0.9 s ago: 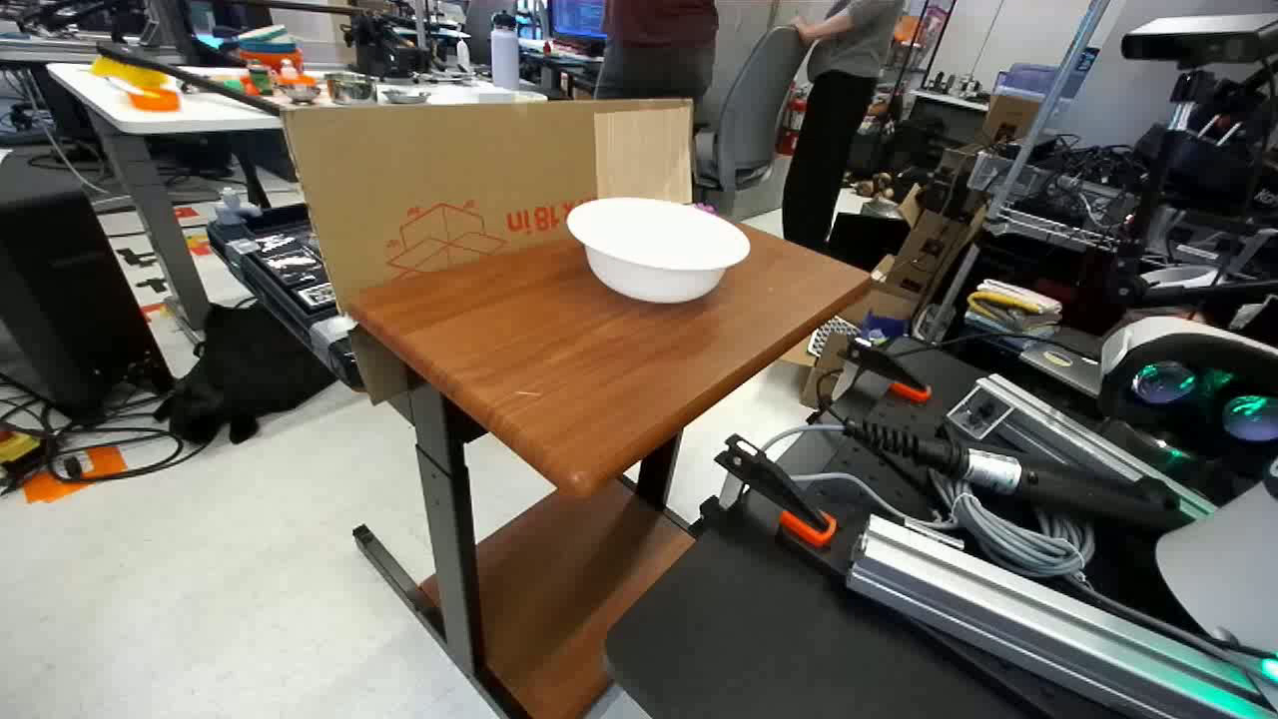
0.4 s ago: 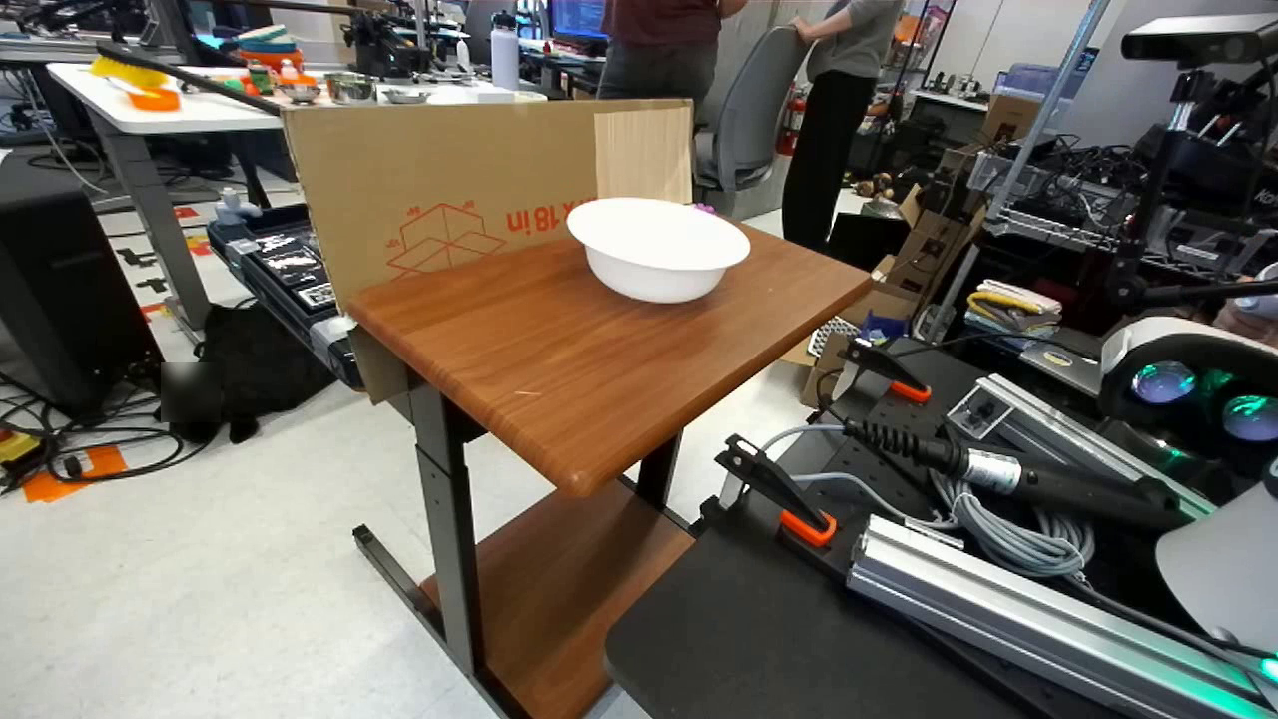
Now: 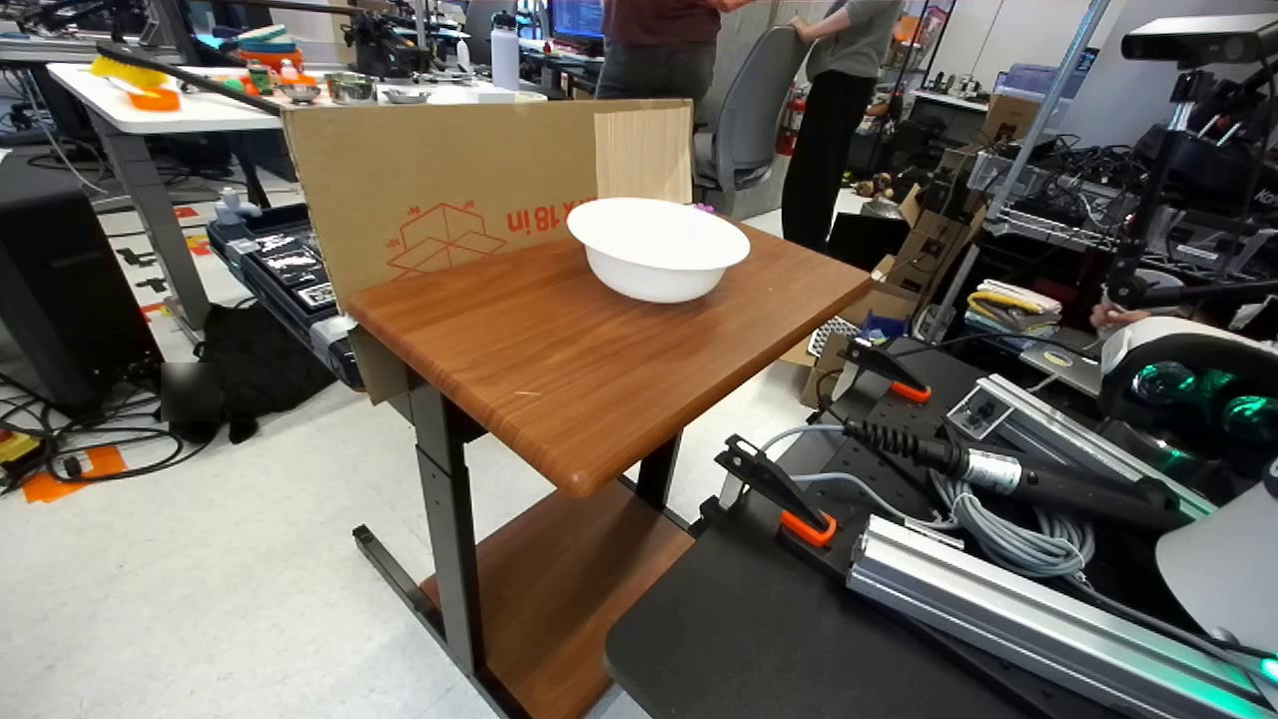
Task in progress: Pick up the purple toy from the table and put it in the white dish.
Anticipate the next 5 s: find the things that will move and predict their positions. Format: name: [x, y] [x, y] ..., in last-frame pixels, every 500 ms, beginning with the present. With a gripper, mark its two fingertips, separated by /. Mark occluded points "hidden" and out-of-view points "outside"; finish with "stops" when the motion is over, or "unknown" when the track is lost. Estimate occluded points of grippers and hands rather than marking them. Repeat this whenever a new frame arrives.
gripper: outside outside outside outside [812, 108]/[757, 79] [760, 138]/[709, 109] [716, 132]/[659, 100] [747, 184]/[694, 160] [741, 209]/[691, 188] [730, 217]/[682, 198] [723, 234]/[679, 217]

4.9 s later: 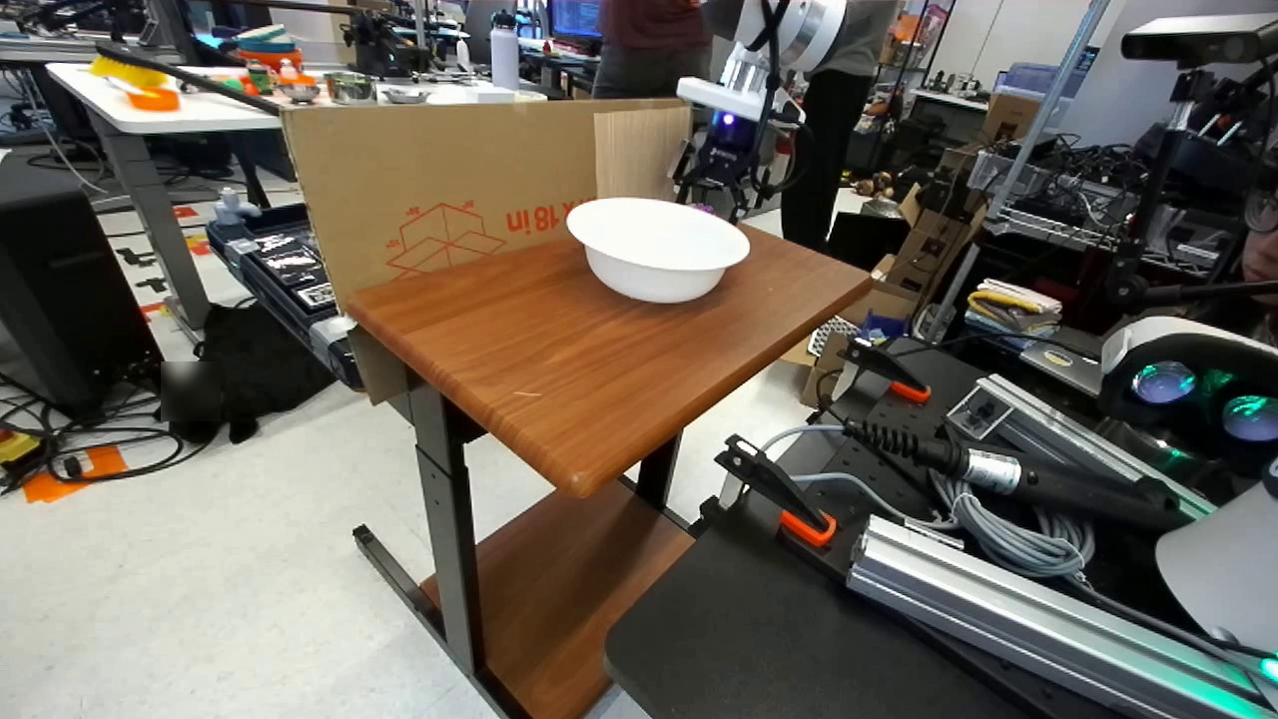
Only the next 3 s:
purple toy grapes: [701, 218] [701, 217] [697, 202] [685, 194] [674, 186] [661, 187] [643, 225]
gripper: [728, 231]/[680, 213] [707, 231]/[682, 221] [708, 213]/[684, 203] [701, 141]/[671, 126] [665, 155]/[629, 138] [678, 201]/[642, 187] [683, 198]/[639, 179]

